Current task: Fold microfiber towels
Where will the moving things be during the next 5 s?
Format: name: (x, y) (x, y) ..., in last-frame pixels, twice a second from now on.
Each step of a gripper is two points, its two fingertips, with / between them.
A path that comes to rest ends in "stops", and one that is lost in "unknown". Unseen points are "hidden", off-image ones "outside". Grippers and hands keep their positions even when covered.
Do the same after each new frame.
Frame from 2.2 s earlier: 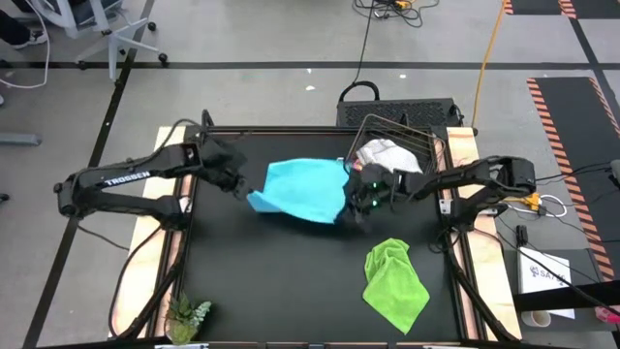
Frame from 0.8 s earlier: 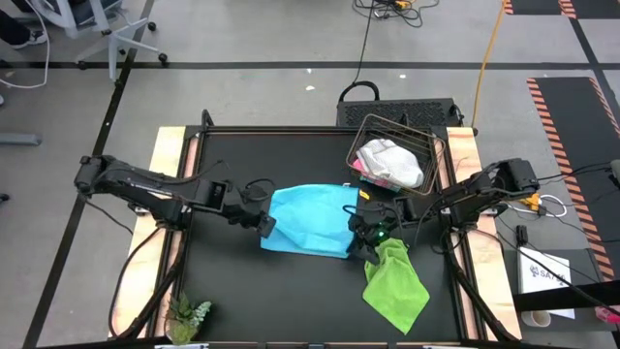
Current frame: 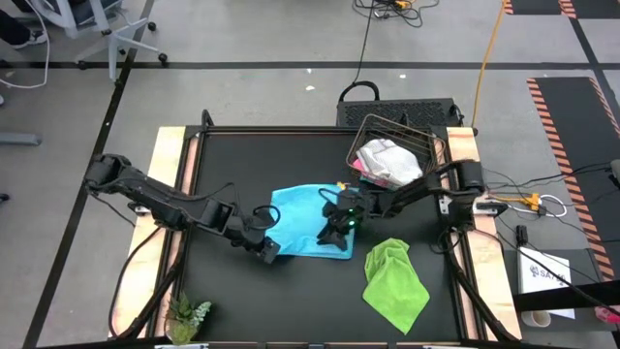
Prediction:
robot's left gripper: (277, 252)/(277, 252) (277, 260)/(278, 260) (280, 258)/(280, 258) (285, 235)/(285, 236) (279, 207)/(279, 207) (277, 195)/(278, 195) (276, 192)/(280, 195) (278, 218)/(284, 222) (274, 230)/(279, 234) (265, 233)/(270, 237) (266, 232)/(271, 235)
robot's right gripper: (318, 243)/(318, 238) (311, 249)/(310, 244) (314, 248)/(314, 247) (324, 233)/(324, 233) (331, 213)/(331, 213) (330, 200)/(330, 200) (332, 198)/(332, 192) (336, 201)/(337, 194) (345, 213)/(347, 206) (340, 229)/(341, 221) (338, 237)/(338, 237)

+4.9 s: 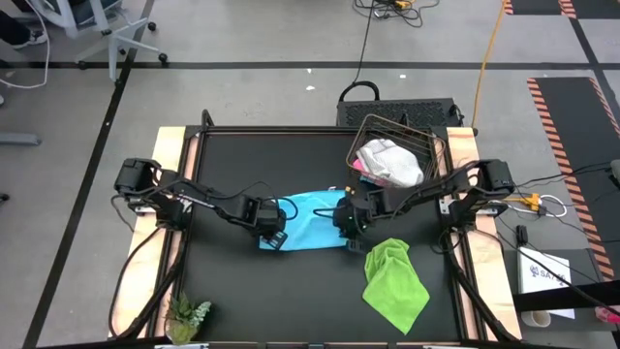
robot's left gripper: (266, 232)/(271, 236) (266, 232)/(272, 236) (269, 230)/(275, 234) (273, 228)/(277, 234) (272, 244)/(274, 251) (270, 242)/(272, 249) (268, 243)/(270, 251) (267, 247)/(269, 254) (269, 248)/(271, 255) (269, 246)/(271, 254) (277, 235)/(281, 241)
robot's right gripper: (339, 237)/(339, 235) (355, 255)/(355, 255) (349, 236)/(349, 236) (349, 239)/(349, 238) (354, 249)/(352, 242) (352, 262)/(349, 255) (350, 262)/(347, 256) (350, 262)/(347, 255) (349, 257)/(347, 250) (350, 259)/(348, 252) (351, 232)/(353, 226)

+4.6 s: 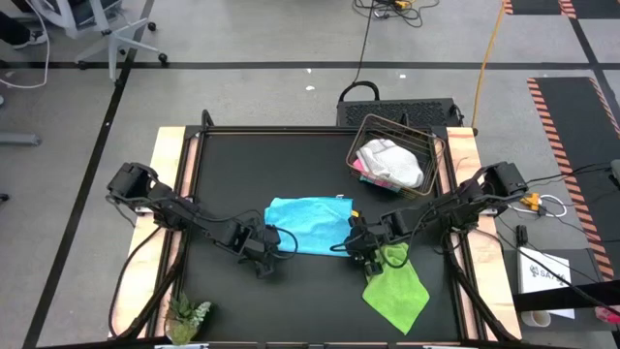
robot's left gripper: (270, 246)/(272, 253) (278, 230)/(283, 236) (283, 215)/(289, 219) (283, 214)/(289, 218) (285, 211)/(291, 215) (286, 210)/(292, 214) (286, 211)/(292, 215) (286, 210)/(292, 214) (295, 197)/(300, 200) (303, 214)/(307, 219) (311, 231)/(315, 236)
robot's right gripper: (350, 259)/(348, 252) (352, 229)/(354, 223) (340, 211)/(342, 205) (344, 209)/(344, 209) (342, 211)/(342, 211) (337, 218)/(337, 218) (331, 229)/(331, 229) (332, 237)/(332, 237) (326, 245)/(326, 245) stops

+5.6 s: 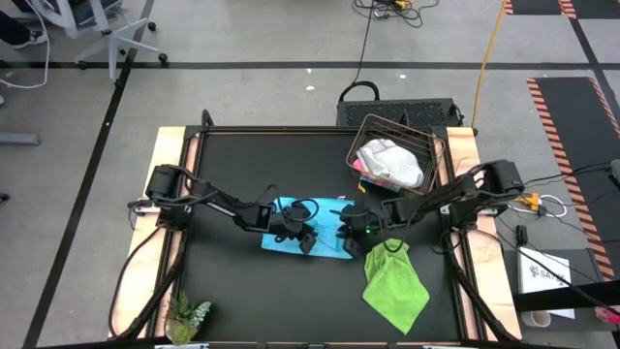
robot's left gripper: (311, 231)/(315, 235) (312, 230)/(315, 235) (312, 229)/(315, 234) (312, 229)/(315, 234) (311, 222)/(315, 227) (299, 216)/(303, 221) (299, 215)/(303, 220) (299, 214)/(303, 219) (290, 203)/(296, 208) (285, 209)/(291, 214) (283, 206)/(289, 210)
robot's right gripper: (336, 236)/(337, 231) (328, 235)/(330, 230) (334, 236)/(336, 231) (333, 233)/(334, 231) (331, 231)/(331, 231) (339, 209)/(339, 209) (351, 204)/(351, 204) (350, 207)/(352, 202) (347, 233)/(347, 230) (342, 238)/(342, 237) (344, 245)/(344, 245)

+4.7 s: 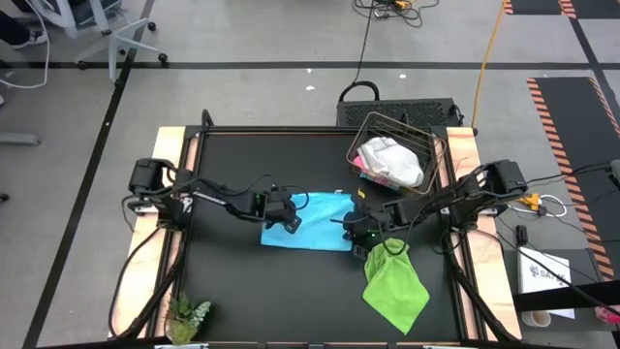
robot's right gripper: (343, 238)/(343, 238) (348, 248)/(348, 248) (349, 244)/(349, 244) (341, 243)/(341, 243) (343, 223)/(344, 220) (340, 212)/(342, 206) (342, 223)/(345, 216) (346, 220)/(349, 212) (346, 211)/(351, 200) (350, 212)/(355, 202) (352, 210)/(356, 205)

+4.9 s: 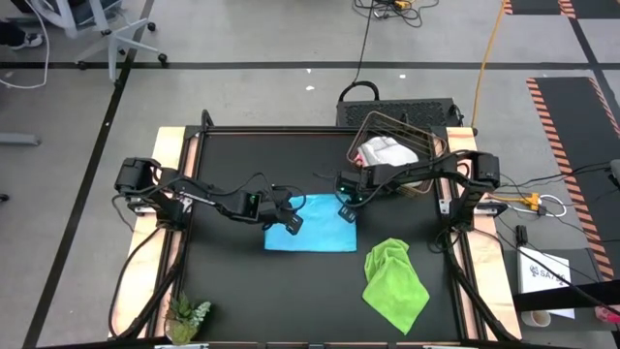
robot's left gripper: (291, 207)/(297, 211) (291, 207)/(297, 211) (291, 207)/(297, 211) (292, 207)/(297, 211) (292, 207)/(297, 211) (291, 207)/(297, 211) (292, 207)/(297, 211) (292, 207)/(297, 211) (291, 214)/(297, 219) (279, 221)/(284, 225) (281, 231)/(286, 236)

